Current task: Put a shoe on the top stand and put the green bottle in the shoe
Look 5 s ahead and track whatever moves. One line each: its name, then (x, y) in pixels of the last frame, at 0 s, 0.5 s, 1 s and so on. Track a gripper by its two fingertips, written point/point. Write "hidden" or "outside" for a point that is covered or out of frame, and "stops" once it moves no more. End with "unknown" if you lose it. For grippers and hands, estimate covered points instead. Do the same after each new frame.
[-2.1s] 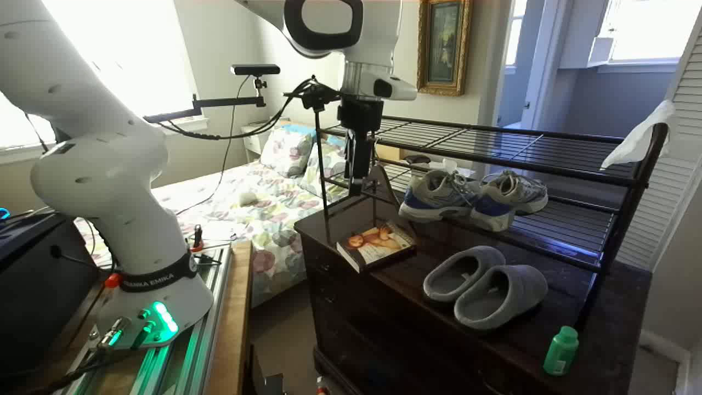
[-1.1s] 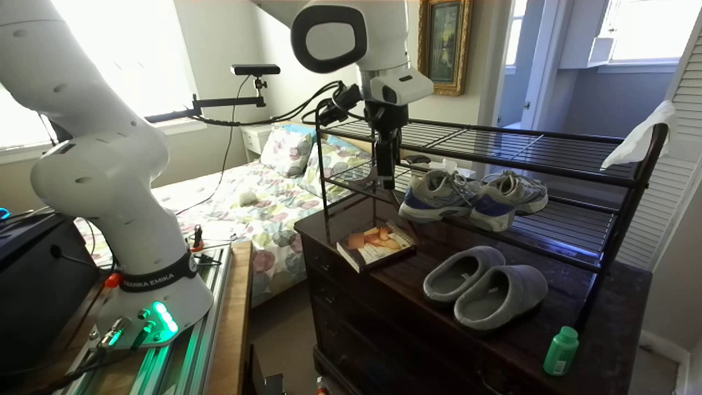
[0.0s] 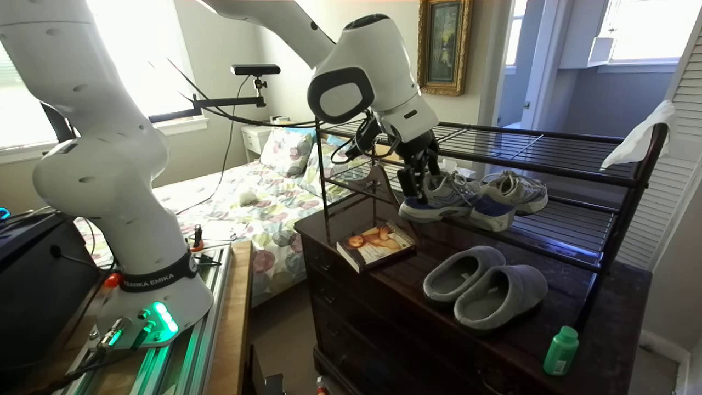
grey and blue sneaker: (437, 195) (437, 195) (437, 195) (437, 197) (434, 201) (425, 206) (414, 211) (403, 203) (393, 196) (387, 184) (398, 153)
gripper: (424, 203)/(436, 176) (411, 206)/(422, 180) (412, 201)/(419, 173) (414, 214)/(421, 186) (406, 242)/(413, 218) (410, 245)/(413, 235) (409, 248)/(410, 244) (408, 258)/(410, 253) (412, 220)/(414, 216) (372, 164)/(376, 163) (395, 103)/(398, 102)

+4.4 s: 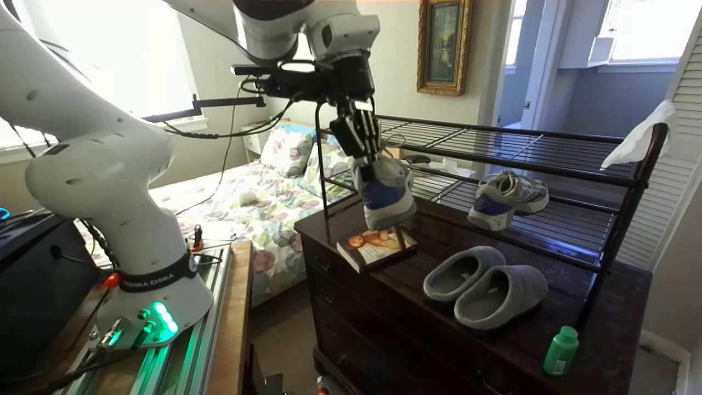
grey and blue sneaker: (385, 190) (396, 160) (407, 129) (420, 124) (444, 79) (445, 87) (433, 102) (425, 113) (419, 121) stops
gripper: (373, 181)/(376, 180) (388, 109)/(391, 108) (396, 111)/(399, 110) (399, 125)/(403, 123) (416, 74)/(421, 72) (420, 83)/(424, 82) (408, 100)/(413, 100) (395, 108)/(405, 109) (408, 89)/(431, 87) (453, 67)/(476, 55) (432, 158)/(456, 142)

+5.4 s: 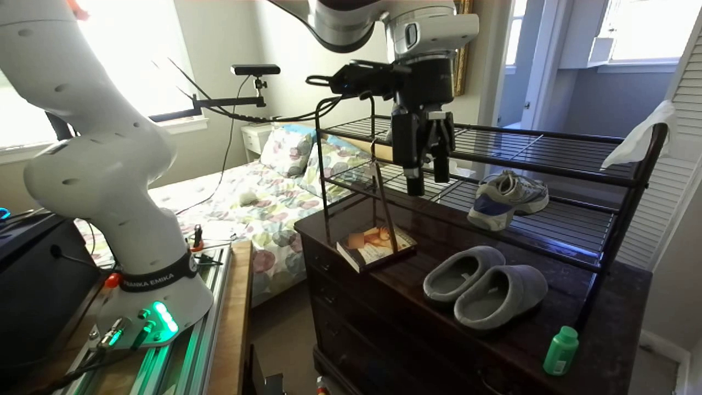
gripper: (420, 195)/(444, 183) (422, 213)/(435, 199) (432, 302)/(427, 272) (455, 342)/(454, 307) (448, 354)/(441, 317) (504, 348)/(469, 318) (514, 348)/(476, 319) (564, 344)/(512, 315) (595, 347)/(537, 318) (618, 342)/(555, 316) (623, 337)/(560, 315)

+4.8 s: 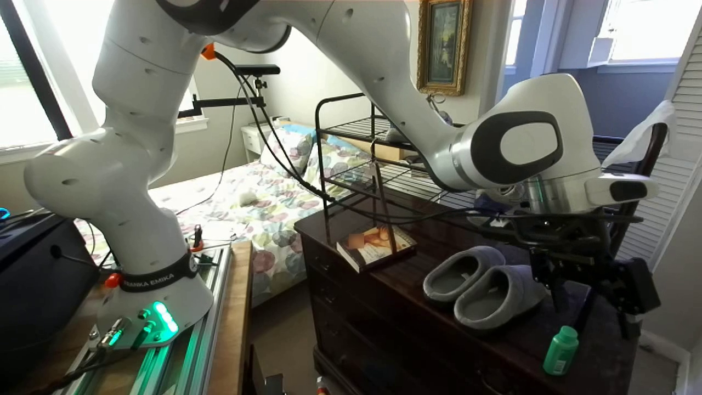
green bottle: (562, 351) (562, 351) (562, 351) (562, 351) (562, 352) (562, 354) (563, 356) (563, 349) (545, 300) (511, 218) (480, 156)
gripper: (630, 336)/(566, 312) (614, 334)/(553, 314) (608, 349)/(549, 324) (597, 364)/(542, 336) (592, 364)/(540, 334) (597, 368)/(545, 337) (585, 370)/(552, 348) (575, 364)/(559, 354) (568, 310)/(550, 304) (521, 225)/(504, 223) (489, 142)/(474, 145)

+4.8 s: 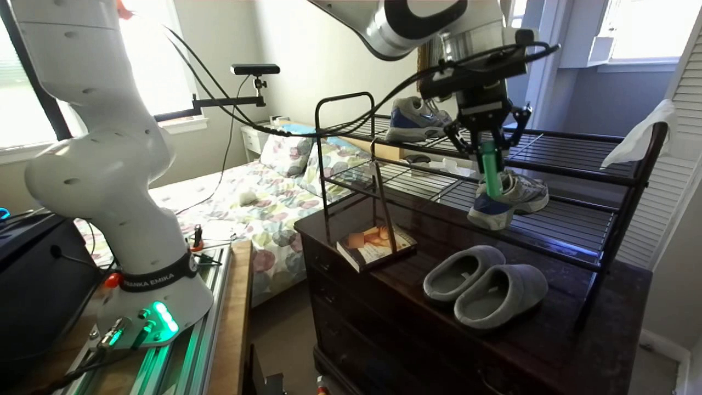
green bottle: (490, 169) (466, 136) (441, 103) (419, 78) (409, 78) (417, 101) (422, 101) (413, 94) (403, 93) (392, 91) (393, 92)
gripper: (502, 173)/(486, 175) (475, 119)/(463, 122) (457, 110)/(446, 114) (423, 70)/(412, 76) (418, 81)/(407, 86) (429, 111)/(418, 115) (429, 100)/(419, 106) (419, 95)/(410, 102) (405, 82)/(396, 90) (398, 89)/(390, 95) (403, 92)/(394, 98)

